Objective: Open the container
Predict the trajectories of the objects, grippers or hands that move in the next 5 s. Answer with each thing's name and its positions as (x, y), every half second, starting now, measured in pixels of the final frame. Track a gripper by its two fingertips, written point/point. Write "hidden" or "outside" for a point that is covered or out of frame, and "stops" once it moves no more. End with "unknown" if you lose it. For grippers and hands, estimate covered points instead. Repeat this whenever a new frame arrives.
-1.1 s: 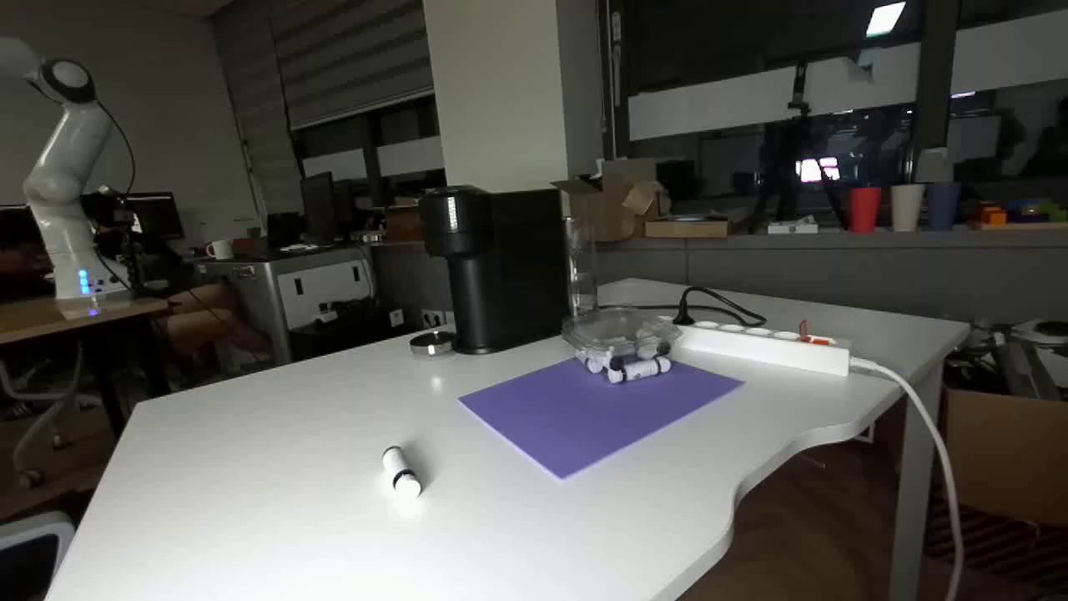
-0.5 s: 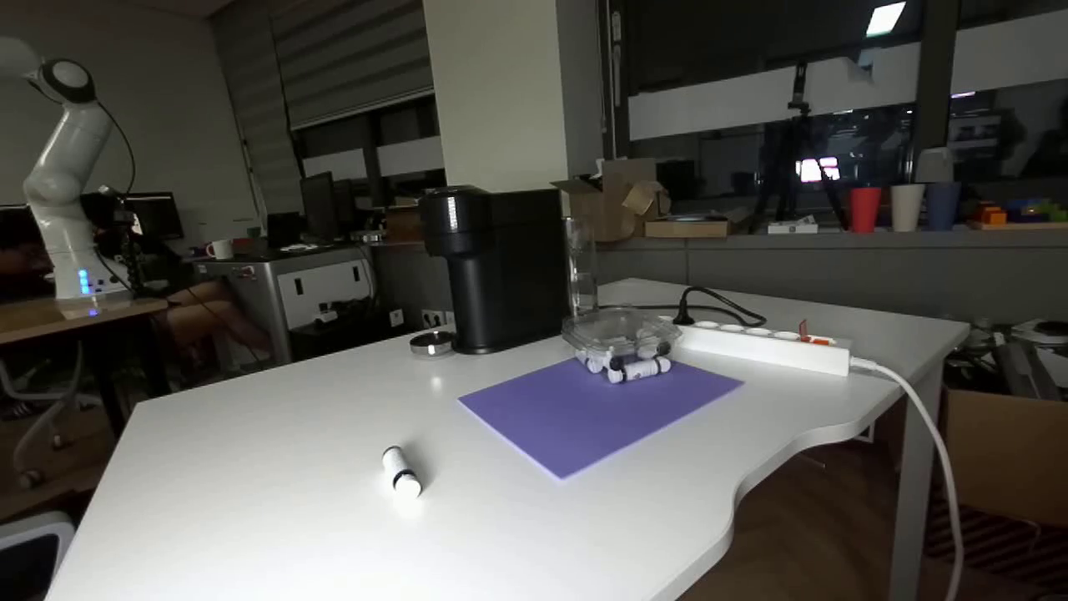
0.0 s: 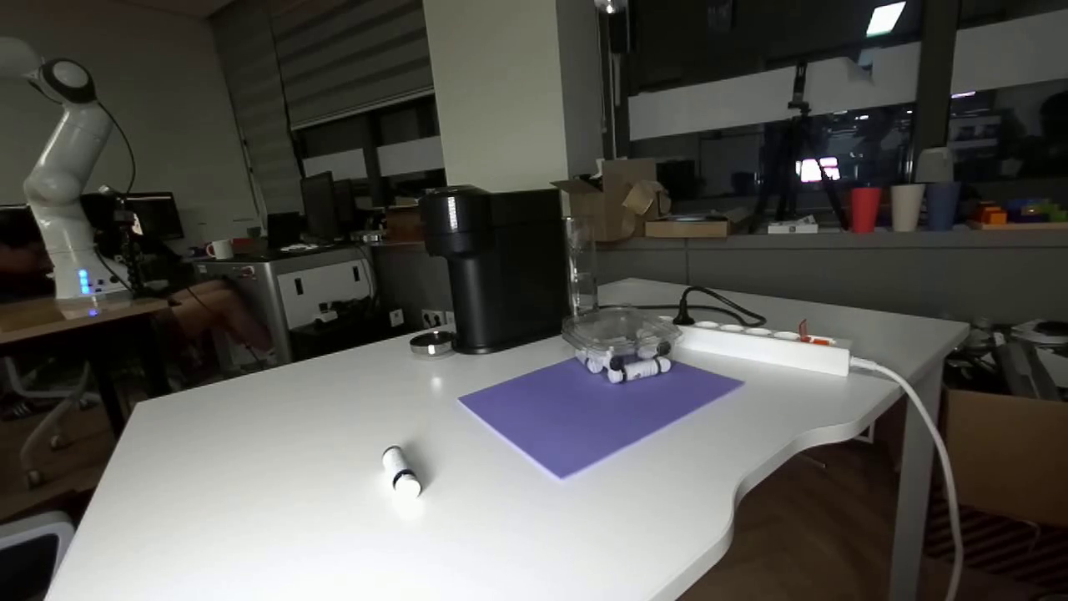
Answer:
gripper: (713, 28)/(625, 48) (670, 162)/(625, 169) (661, 162)/(621, 161) (658, 164)/(618, 162) (655, 166)/(617, 165) (652, 192)/(629, 192) (632, 224)/(611, 227) (628, 250)/(609, 252) (639, 276)/(620, 275) (633, 296)/(614, 293) (626, 307)/(607, 306)

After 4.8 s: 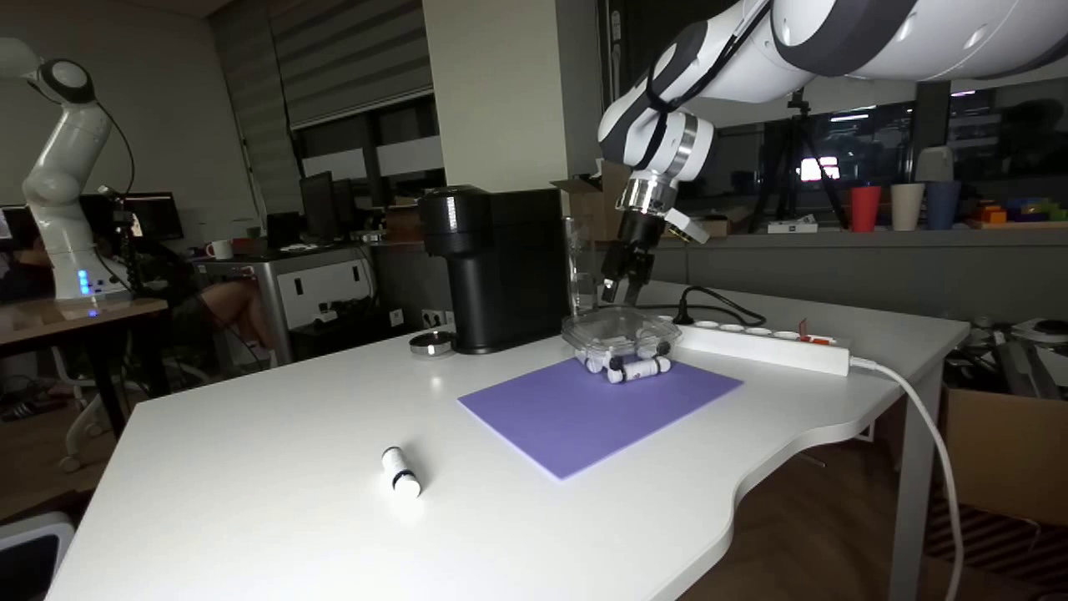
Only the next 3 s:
clear plastic container lid: (619, 326) (619, 326) (599, 314) (578, 301) (556, 297) (535, 342) (519, 376)
gripper: (628, 304)/(609, 302) (626, 306)/(605, 304) (630, 303)/(606, 292) (619, 290)/(597, 264) (536, 242)/(518, 203) (481, 252)/(459, 210) (520, 204)/(493, 169)

